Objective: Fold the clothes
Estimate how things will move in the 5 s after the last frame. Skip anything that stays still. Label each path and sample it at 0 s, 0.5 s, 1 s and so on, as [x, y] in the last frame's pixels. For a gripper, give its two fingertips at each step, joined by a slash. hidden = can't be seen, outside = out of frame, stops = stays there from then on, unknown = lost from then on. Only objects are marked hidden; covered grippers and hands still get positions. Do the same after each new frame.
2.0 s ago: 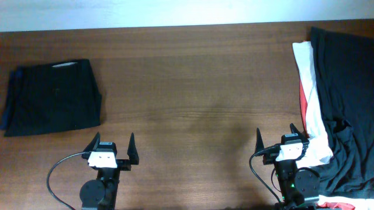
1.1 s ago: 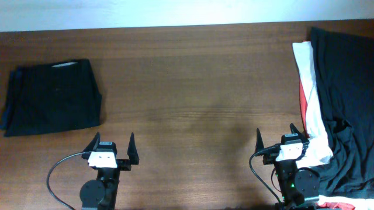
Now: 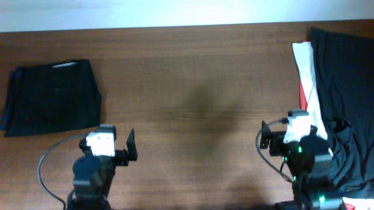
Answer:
dark green T-shirt: [349, 112] [349, 112] [349, 112] [347, 109] [305, 101] [264, 102] [264, 102] [262, 98] [192, 76] [178, 72] [178, 72]
robot's left gripper: [100, 130]/[132, 132] [100, 118]/[132, 120] [100, 118]/[132, 120] [101, 119]/[132, 120] [101, 120]/[132, 121] [101, 120]/[133, 122] [145, 125]/[169, 126] [183, 124]/[183, 124] [113, 97]/[136, 85] [167, 130]/[186, 125] [180, 130]/[193, 128]
robot's right gripper: [264, 123]/[296, 121] [302, 95]/[333, 107] [338, 125]/[358, 140] [355, 116]/[356, 116] [257, 48]/[257, 48] [207, 70]/[233, 54] [281, 77]/[314, 79] stops

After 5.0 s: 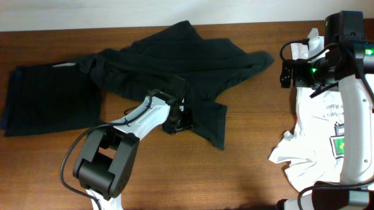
dark green T-shirt: [178, 72] [178, 72] [174, 77] [174, 87] [168, 89] [176, 84] [196, 73] [199, 86] [187, 15] [205, 94] [205, 96]
robot's left gripper: [180, 130]/[193, 128] [175, 127]/[184, 126] [169, 142]/[169, 142] [133, 144]/[133, 144] [117, 135]/[117, 135] [117, 134]/[117, 134] [78, 77]/[78, 77] [63, 31]/[63, 31] [71, 8]/[71, 8] [131, 151]/[135, 149] [123, 131]/[135, 125]
robot's right gripper: [282, 79]/[315, 81] [282, 79]/[315, 82] [282, 80]/[315, 82] [273, 89]/[304, 93] [251, 97]/[273, 103] [258, 101]/[258, 101] [335, 43]/[335, 43] [343, 15]/[344, 16] [358, 19]/[358, 19] [330, 121]/[330, 121] [332, 119]/[332, 119]

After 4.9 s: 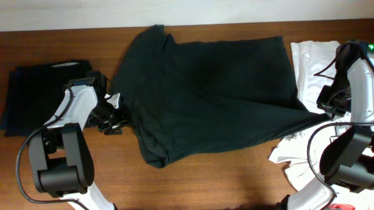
dark green T-shirt: [205, 96] [205, 96] [202, 85] [204, 86] [204, 94] [202, 87] [203, 85] stops
stack of folded dark clothes: [53, 97] [53, 97] [53, 97] [53, 97] [53, 97] [53, 97] [53, 97] [53, 97] [53, 97] [30, 97] [30, 97]
robot's left gripper: [123, 134]/[136, 129] [139, 134]/[140, 133] [107, 111]/[122, 102] [139, 130]/[139, 130] [111, 134]/[111, 134] [108, 118]/[108, 118] [113, 98]/[113, 98] [111, 91]/[119, 86] [98, 96]/[107, 91] [64, 107]/[72, 100] [109, 117]/[119, 112]
robot's right gripper: [332, 119]/[333, 119] [332, 119]/[332, 119] [315, 109]/[316, 110] [312, 108]/[313, 109] [326, 118]/[326, 118] [328, 110]/[328, 111] [313, 94]/[314, 94] [298, 72]/[313, 78] [288, 93]/[309, 100] [287, 101]/[309, 109] [286, 103]/[309, 110]

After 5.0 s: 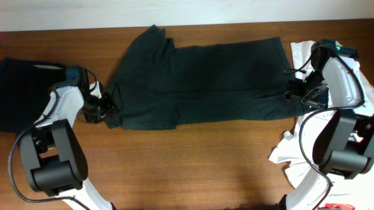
dark green T-shirt: [202, 83] [185, 90] [177, 93] stops
robot's left gripper: [109, 117]/[119, 112] [109, 123]/[109, 123] [75, 132]/[84, 126] [118, 109]/[128, 107] [142, 133]/[151, 134] [142, 141]/[150, 141] [144, 137]/[144, 137] [151, 104]/[151, 104] [144, 96]/[155, 97] [128, 102]/[136, 100] [130, 104]/[137, 103]
robot's right gripper: [286, 103]/[309, 110] [286, 105]/[309, 112] [280, 104]/[303, 111] [272, 108]/[292, 114] [272, 108]/[292, 114] [272, 108]/[292, 114] [272, 108]/[292, 114] [272, 108]/[292, 114] [272, 107]/[292, 114] [273, 102]/[291, 107] [267, 98]/[280, 101]

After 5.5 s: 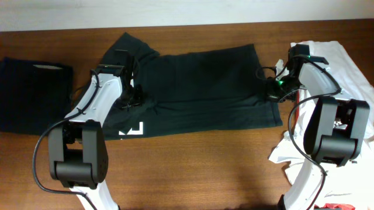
dark green T-shirt: [176, 92] [176, 92] [176, 92] [171, 98] [168, 102] [167, 103] [167, 103] [168, 103] [170, 104] [174, 106] [179, 107]
robot's left gripper: [130, 106]/[137, 105] [129, 108]/[137, 106] [127, 125]/[135, 124] [117, 142]/[124, 139] [111, 147]/[119, 144] [139, 113]/[142, 113] [140, 116]/[145, 115] [131, 107]/[143, 105] [130, 107]/[143, 105] [115, 79]/[130, 76] [95, 54]/[110, 52]
robot's right gripper: [266, 99]/[266, 99] [270, 96]/[280, 102] [269, 120]/[274, 121] [280, 132]/[283, 133] [268, 129]/[279, 131] [273, 115]/[281, 117] [272, 113]/[280, 115] [250, 113]/[255, 113] [262, 141]/[268, 142] [261, 97]/[280, 99] [260, 99]/[281, 101]

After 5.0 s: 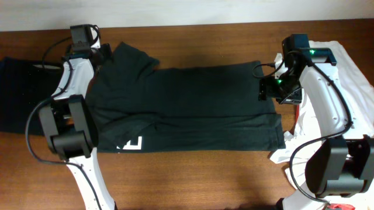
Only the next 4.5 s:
dark green T-shirt: [179, 107] [179, 107] [179, 107] [179, 107] [179, 107] [178, 109] [179, 121] [180, 125] [180, 128] [179, 130]
robot's left gripper: [95, 54]/[110, 52] [106, 59]/[114, 58] [114, 66]/[114, 66] [114, 68]/[114, 68] [116, 68]/[116, 68] [103, 68]/[103, 68] [95, 95]/[95, 95] [85, 112]/[85, 112] [87, 126]/[87, 126] [86, 132]/[86, 132]
robot's right gripper: [260, 99]/[281, 101] [259, 91]/[280, 94] [254, 69]/[275, 71] [249, 56]/[265, 58] [259, 63]/[259, 63] [271, 69]/[271, 69] [281, 87]/[281, 87] [284, 92]/[284, 92] [284, 96]/[285, 96] [285, 105]/[288, 106]

